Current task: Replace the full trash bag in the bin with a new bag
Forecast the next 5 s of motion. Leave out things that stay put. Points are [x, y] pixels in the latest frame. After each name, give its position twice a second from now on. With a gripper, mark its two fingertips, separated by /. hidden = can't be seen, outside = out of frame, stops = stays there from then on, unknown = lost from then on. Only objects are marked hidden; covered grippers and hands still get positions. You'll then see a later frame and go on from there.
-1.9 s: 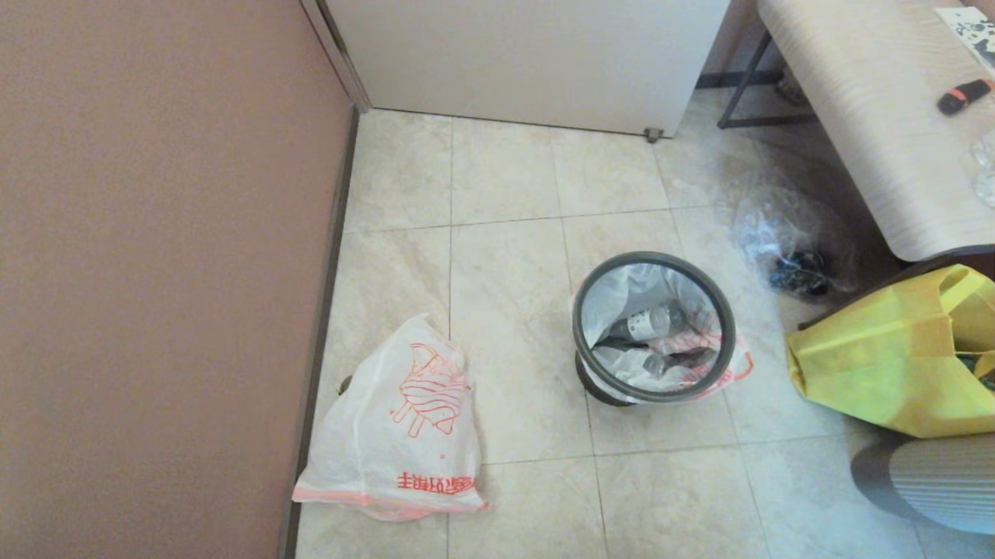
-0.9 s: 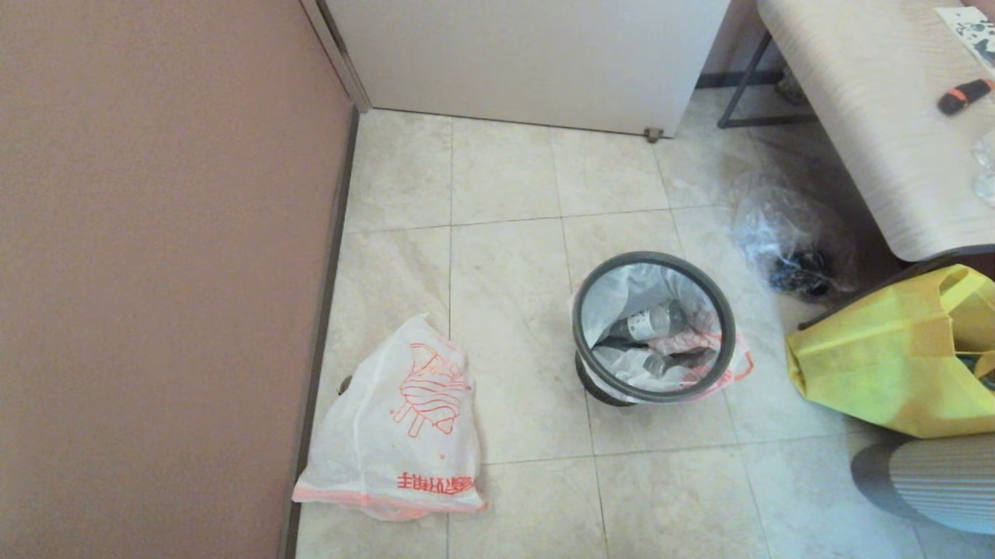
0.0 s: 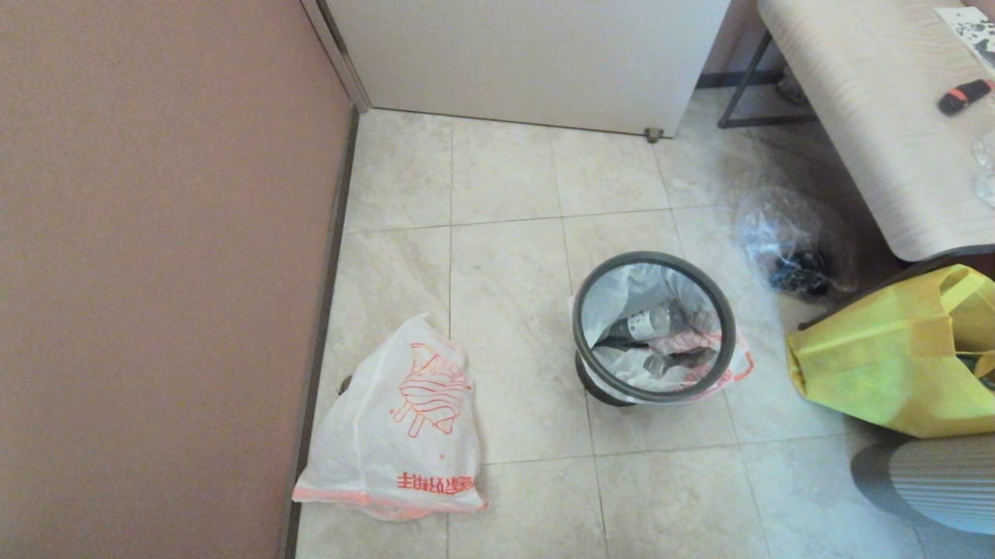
robot's right gripper: outside [914, 271]/[916, 271] [778, 339]/[780, 339] [741, 350]/[759, 349] [719, 347]/[748, 348] [730, 350]/[732, 350] [741, 337]/[743, 337] [803, 353]/[805, 353] [802, 355]/[810, 355] [709, 331]/[754, 335] [705, 337]/[737, 340]

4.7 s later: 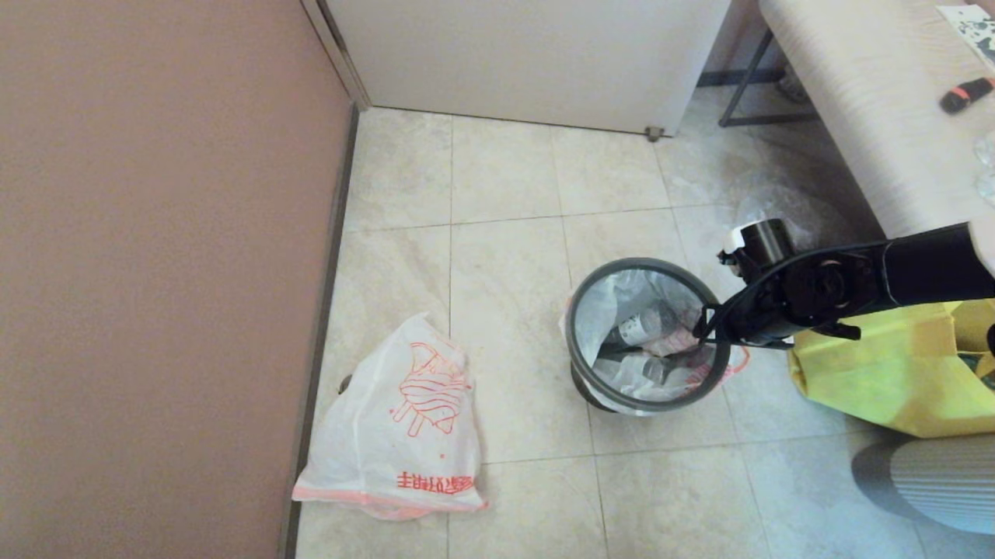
gray bin rim ring: [648, 334] [651, 334] [654, 334] [665, 345] [752, 398] [844, 451] [841, 489] [797, 505] [768, 502] [742, 497] [744, 497]
robot's right gripper: [699, 331]/[750, 335] [722, 339]/[724, 340] [733, 335]/[735, 335] [747, 329]/[750, 329] [848, 378]/[852, 379] [961, 447]/[965, 448] [945, 483]/[949, 483] [881, 496]/[885, 497] [848, 496]/[851, 496] [824, 496]/[861, 500] [839, 480]/[873, 483]

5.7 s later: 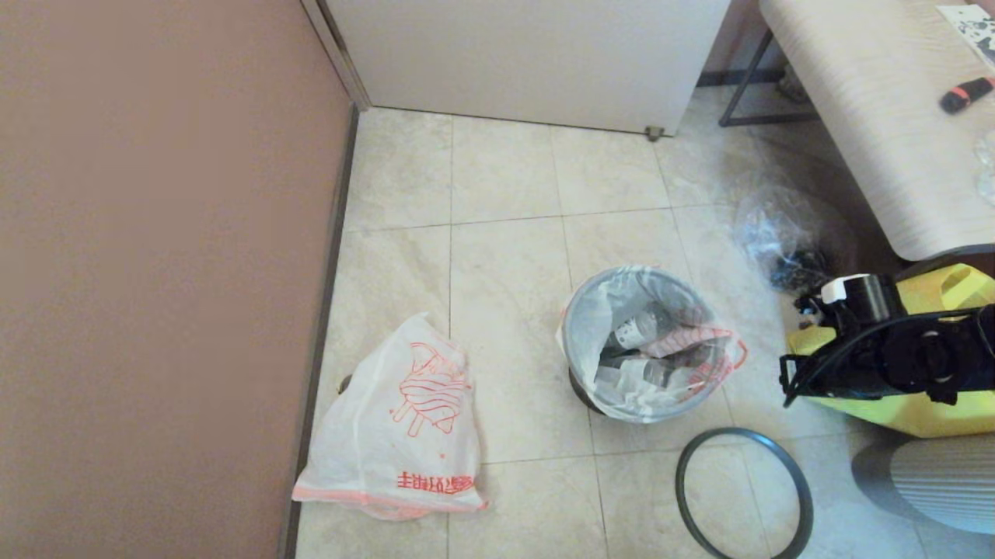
robot's right gripper: [787, 381]/[808, 382] [746, 352]/[794, 354] [727, 345]/[781, 347] [728, 348]/[785, 351] [734, 353]/[794, 360] [734, 356]/[793, 368] stops

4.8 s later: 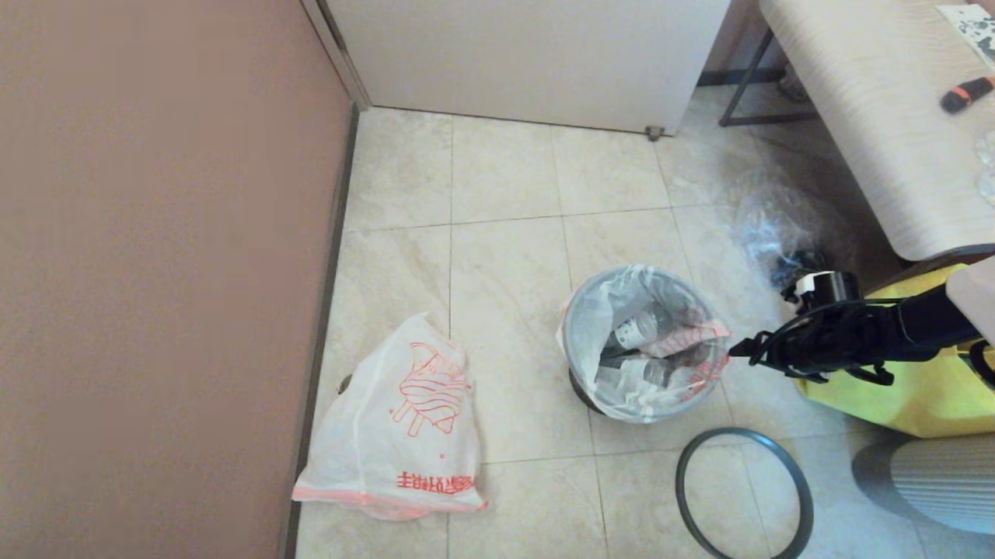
robot's right gripper: [736, 352]/[791, 370] [733, 354]/[789, 371] [726, 357]/[781, 373] [720, 358]/[773, 374] [698, 358]/[749, 373] [712, 359]/[766, 370] [743, 349]/[770, 354] [749, 335]/[750, 336] [746, 298]/[748, 298] [708, 300]/[709, 301] [657, 293]/[659, 293]

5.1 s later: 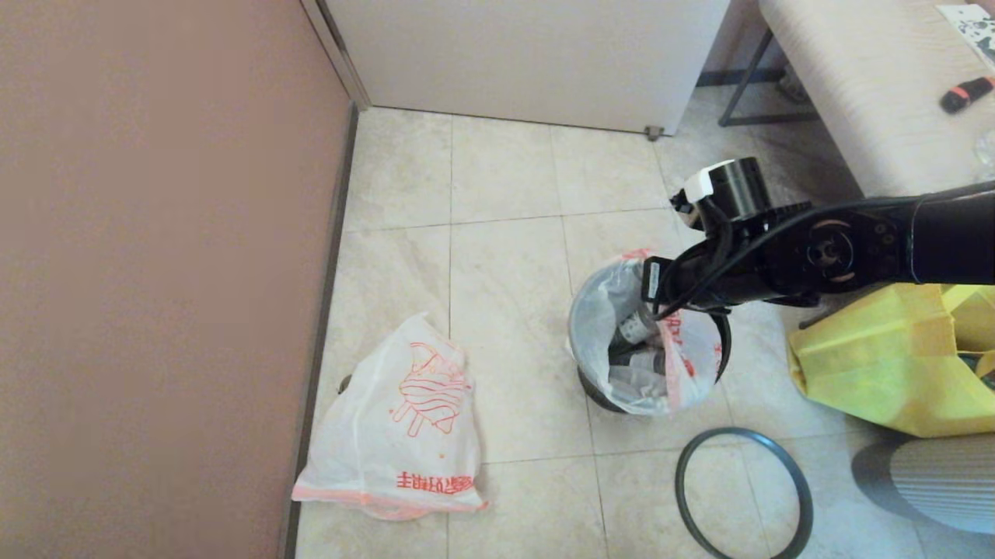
full white trash bag: [642, 335] [628, 340] [621, 327] [626, 281] [659, 204] [729, 152] [753, 160] [705, 236] [697, 247] [695, 249] [682, 252]
robot's right gripper: [651, 291]/[652, 291] [630, 283]/[632, 284] [630, 245]/[632, 245] [650, 156]/[652, 157] outside outside [859, 30]/[861, 30] [779, 234]/[788, 232] [795, 204]/[845, 193] [788, 227]/[858, 238] [845, 253]/[880, 263]

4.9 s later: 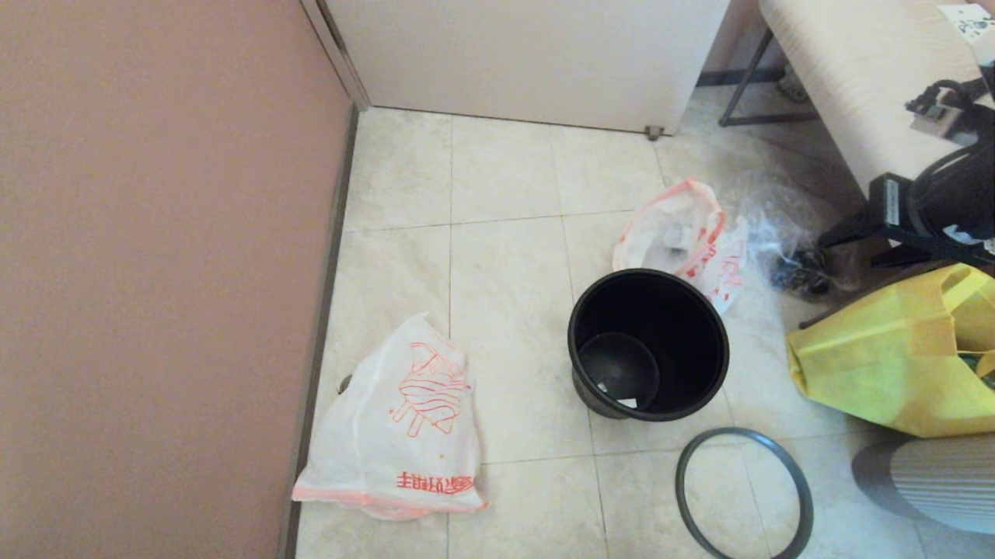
robot's right gripper: [822, 242]/[873, 257] outside outside outside outside outside outside stops

